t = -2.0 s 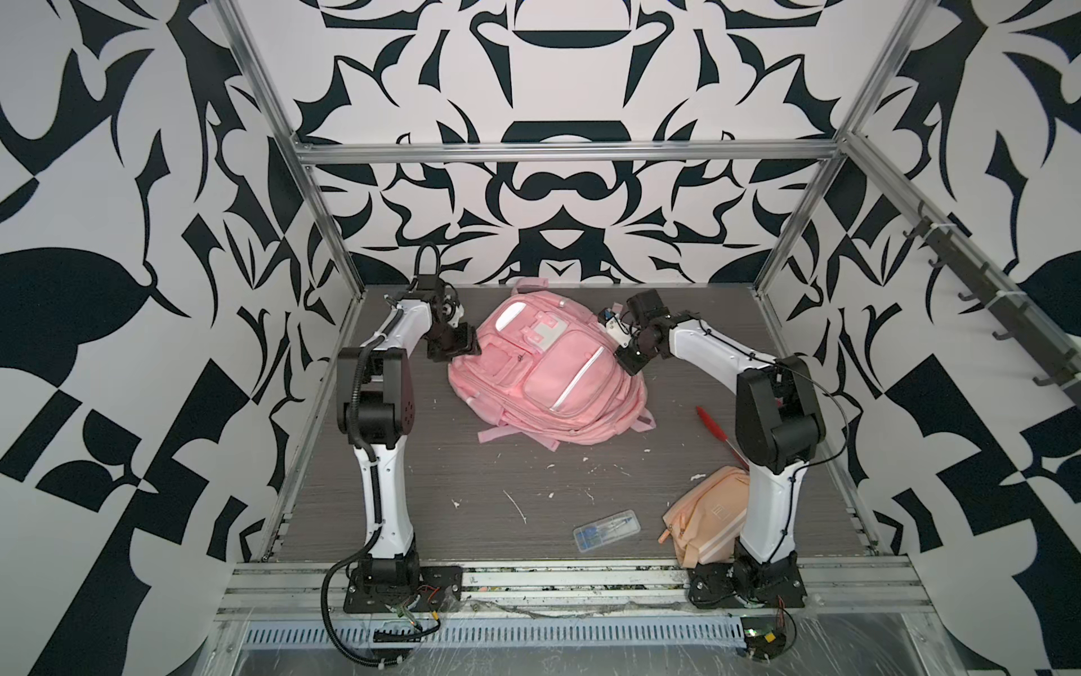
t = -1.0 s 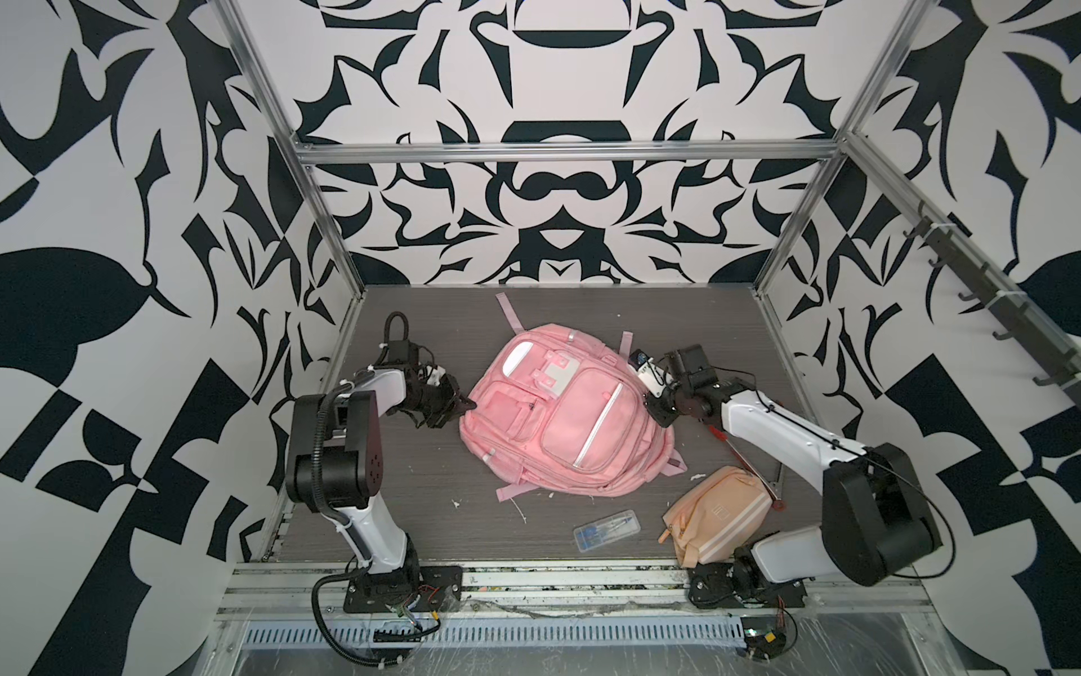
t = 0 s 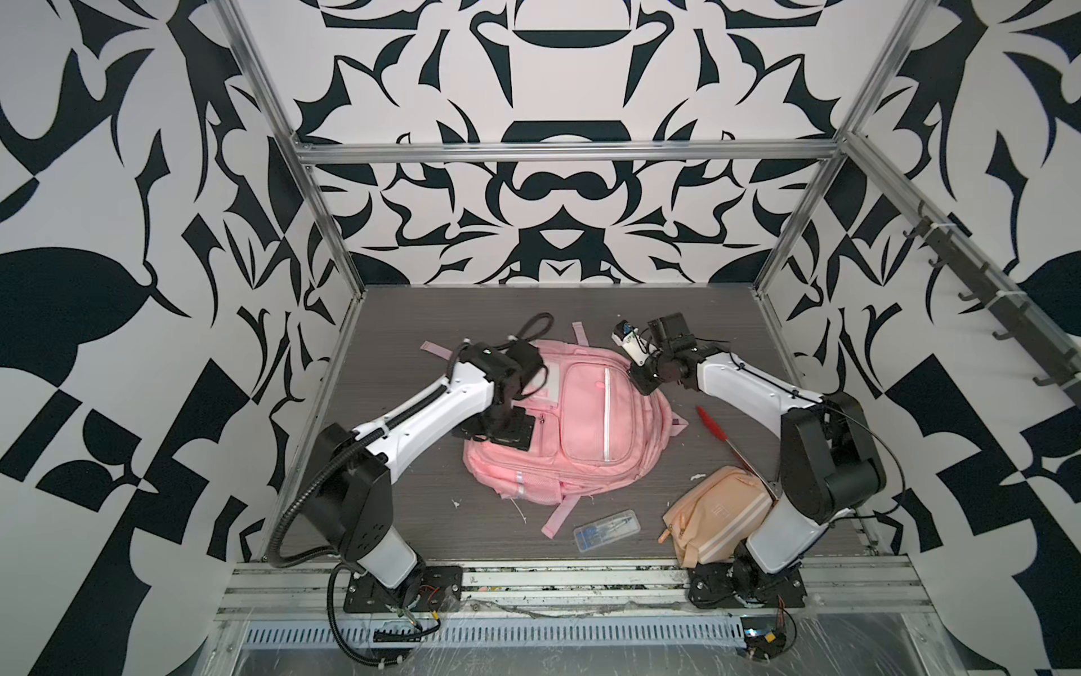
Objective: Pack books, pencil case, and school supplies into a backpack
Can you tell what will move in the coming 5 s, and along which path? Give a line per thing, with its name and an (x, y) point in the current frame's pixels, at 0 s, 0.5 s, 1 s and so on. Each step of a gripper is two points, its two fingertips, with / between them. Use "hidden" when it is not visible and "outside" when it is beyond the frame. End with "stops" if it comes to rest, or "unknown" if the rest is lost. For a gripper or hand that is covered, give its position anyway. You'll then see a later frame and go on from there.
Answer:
pink backpack: (566, 422) (559, 424) (559, 424) (546, 417) (523, 406) (505, 390) (495, 379) stops
robot's left gripper: (471, 436)/(518, 445) (523, 399)/(566, 408) (587, 417)/(617, 414) (616, 403)/(616, 402) (567, 366)/(568, 366) (544, 356)/(545, 355) (535, 343)/(535, 342) stops
robot's right gripper: (629, 371)/(630, 370) (625, 373)/(626, 372) (629, 369)/(629, 369) (634, 370)/(635, 370) (616, 376)/(617, 376) (582, 397)/(582, 396) (571, 402)/(572, 401) (557, 405)/(558, 404) (515, 419)/(516, 418) (483, 420)/(484, 419) (491, 418)/(504, 412)

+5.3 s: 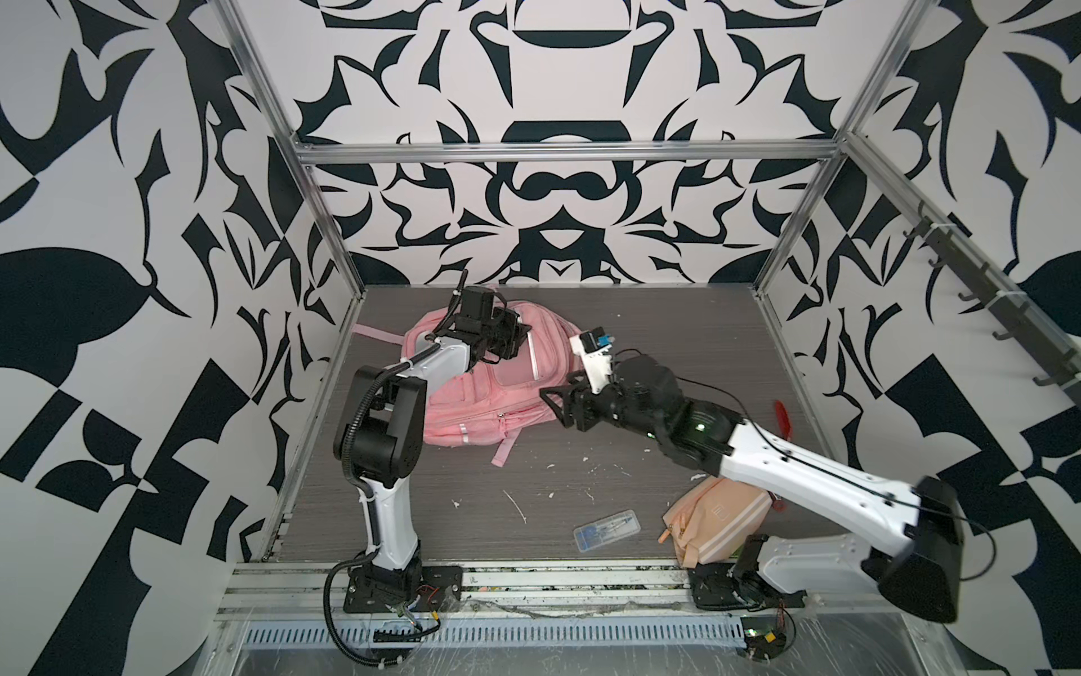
pink backpack: (492, 375) (499, 374) (496, 378) (497, 384) (508, 391) (513, 394) (513, 394) (512, 394) stops
peach fabric pencil pouch: (714, 515) (714, 515) (714, 515) (714, 515) (714, 515) (706, 510) (682, 483) (598, 422) (575, 410) (559, 401) (556, 403)
robot's left gripper: (531, 328)/(532, 327) (521, 316)/(521, 315) (510, 330)/(510, 329) (509, 329)/(509, 328) (523, 337)/(523, 336) (522, 340)/(522, 339) (521, 340)/(521, 339) (521, 336)/(521, 335) (516, 335)/(516, 334) (509, 326)/(509, 325) (507, 331)/(508, 330)
robot's right gripper: (538, 394)/(563, 379) (624, 495)/(661, 473) (629, 515)/(669, 491) (672, 504)/(721, 520) (664, 500)/(705, 516) (677, 500)/(678, 501) (667, 460)/(669, 460) (583, 405)/(584, 405) (547, 397)/(547, 397) (530, 412)/(541, 389) (580, 400)/(596, 388)

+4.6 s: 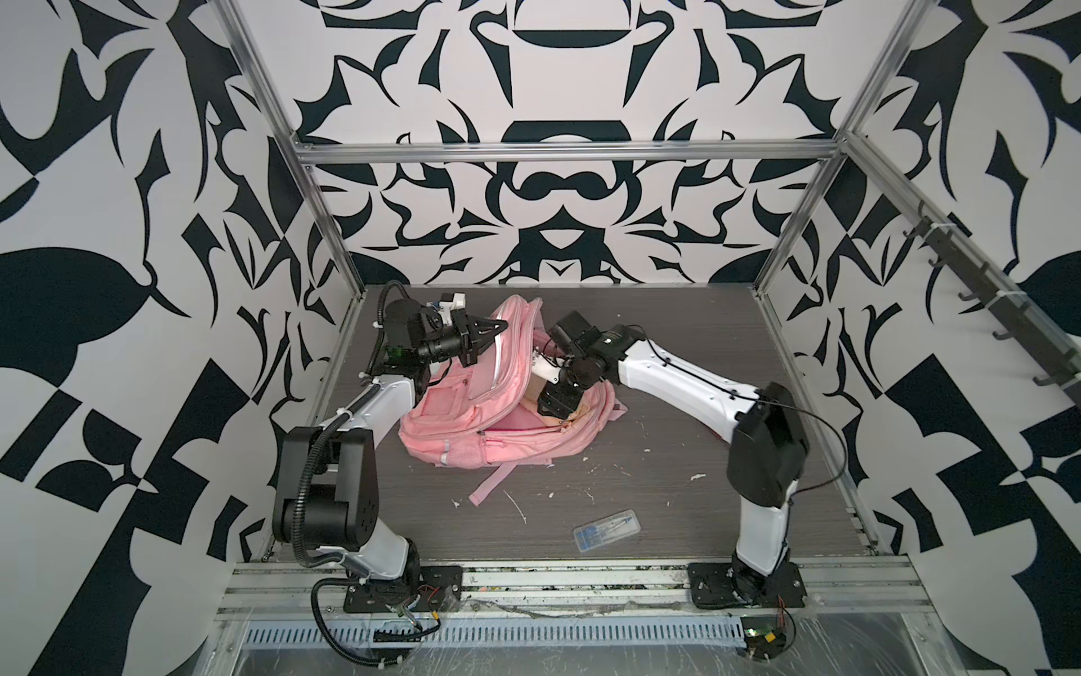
robot's left gripper: (508, 326)/(508, 325) (507, 333)/(508, 332) (506, 342)/(506, 341) (509, 352)/(509, 351) (510, 357)/(512, 352) (468, 372)/(489, 342) (410, 451)/(433, 412) (436, 454)/(445, 428) (447, 450)/(451, 434) stops
robot's right gripper: (536, 412)/(549, 386) (584, 398)/(600, 390) (566, 404)/(568, 404) (512, 417)/(517, 416) (565, 380)/(591, 380) (522, 417)/(550, 392) (464, 475)/(491, 444) (495, 447)/(515, 429) (520, 428)/(521, 428) (529, 435)/(535, 431) (513, 432)/(523, 426)

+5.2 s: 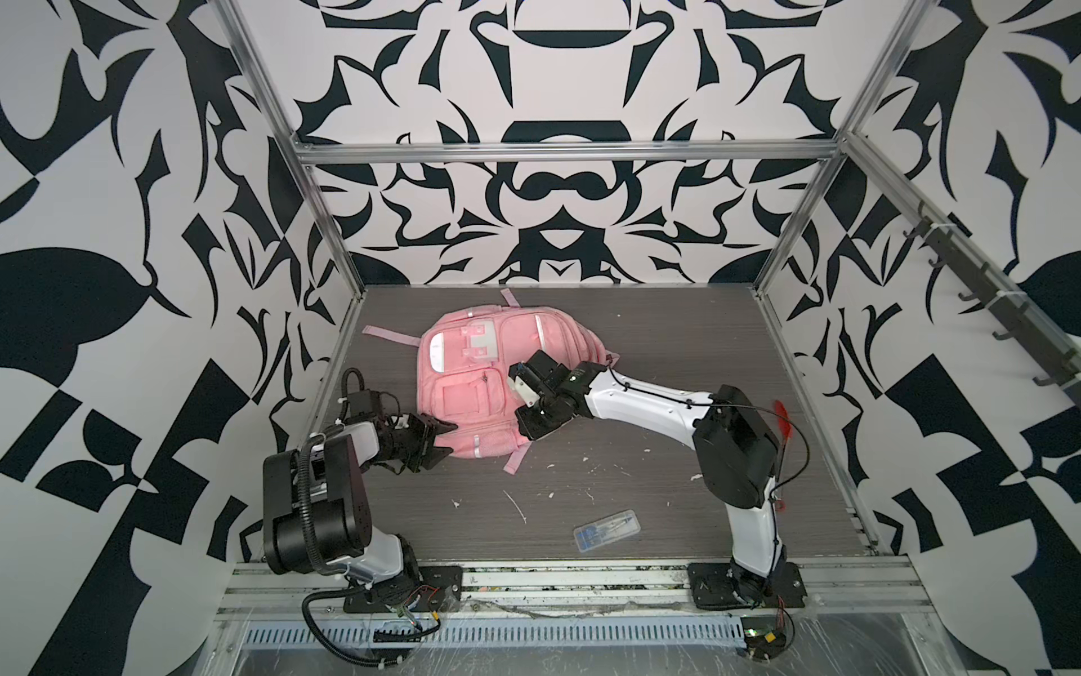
robot's left gripper: (451, 449)/(456, 427) (450, 449)/(455, 427) (450, 448)/(455, 427) (449, 446)/(454, 426) (443, 432)/(445, 424) (441, 417)/(454, 390) (478, 478)/(501, 442) (500, 450)/(504, 439) (479, 428)/(479, 427) (453, 410)/(454, 409) (444, 394)/(467, 365)
robot's right gripper: (518, 431)/(525, 427) (522, 431)/(534, 425) (519, 433)/(527, 430) (525, 430)/(525, 430) (561, 418)/(561, 418) (590, 420)/(590, 420) (547, 443)/(547, 442) (524, 455)/(525, 454) (526, 440)/(526, 439) (570, 411)/(570, 410) (564, 413)/(564, 412)

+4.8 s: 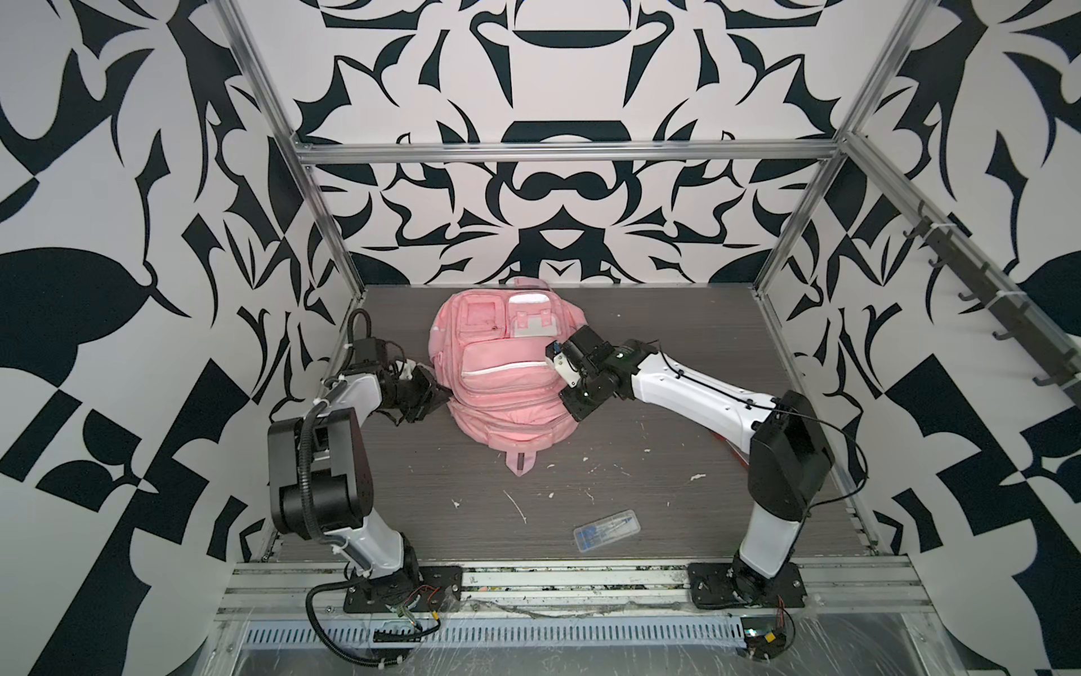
pink backpack: (508, 372) (519, 372) (519, 372) (519, 372) (518, 373) (517, 375) (517, 385) (524, 389) (512, 392) stops
robot's left gripper: (449, 396)/(451, 392) (458, 443)/(483, 411) (489, 445)/(498, 429) (468, 429)/(469, 427) (451, 421)/(452, 419) (448, 424)/(450, 423) (465, 444)/(466, 443) (479, 451)/(481, 449) (479, 455)/(481, 454) stops
robot's right gripper: (572, 403)/(572, 402) (540, 420)/(541, 420) (525, 425)/(526, 425) (542, 426)/(542, 426) (580, 390)/(580, 390) (586, 375)/(586, 375) (591, 382)/(618, 363) (575, 414)/(589, 391) (572, 411)/(581, 387) (563, 386)/(570, 366) (560, 392)/(564, 372)

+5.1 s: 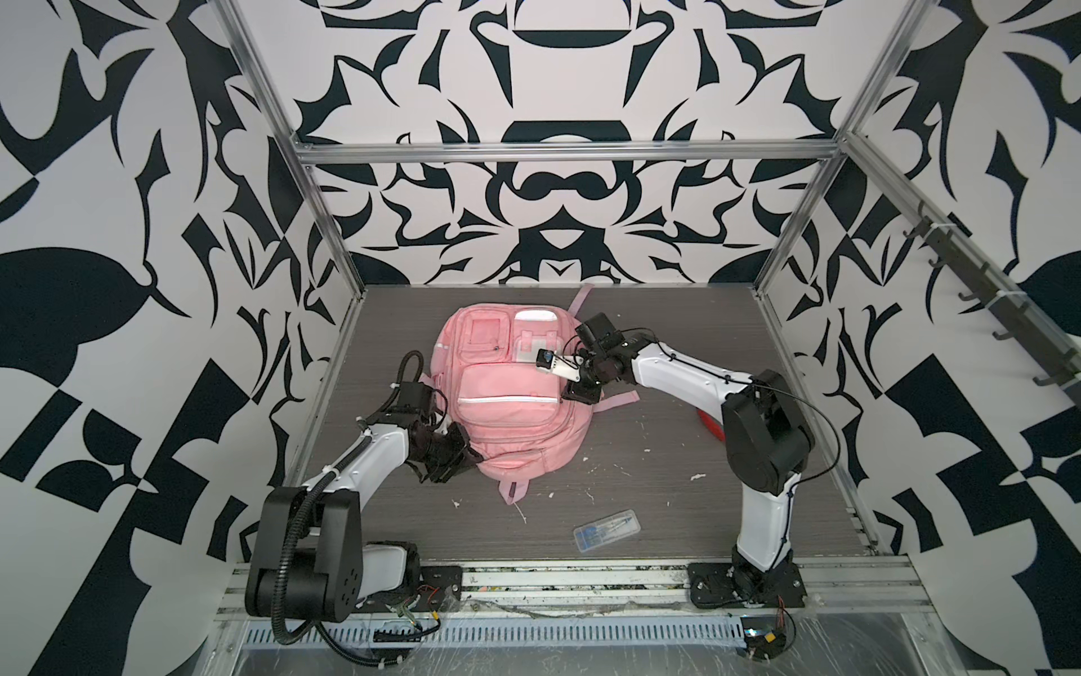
pink backpack: (510, 392) (510, 392) (511, 391) (519, 386) (552, 376) (595, 374) (607, 381) (605, 384) (605, 385) (599, 383) (559, 364)
robot's left gripper: (481, 462)/(482, 461) (480, 463)/(481, 461) (480, 461)/(481, 459) (483, 457)/(484, 456) (528, 433)/(529, 431) (563, 429)/(564, 428) (524, 425)/(550, 395) (505, 346)/(535, 326) (536, 335)/(549, 324) (533, 337)/(534, 337) (488, 396)/(488, 396)
robot's right gripper: (560, 397)/(565, 376) (553, 415)/(557, 387) (554, 410)/(555, 405) (561, 403)/(561, 401) (595, 388)/(596, 387) (588, 423)/(589, 422) (571, 423)/(572, 422) (578, 413)/(579, 413) (580, 411)/(581, 410) (591, 403)/(592, 403) (591, 367)/(592, 366)

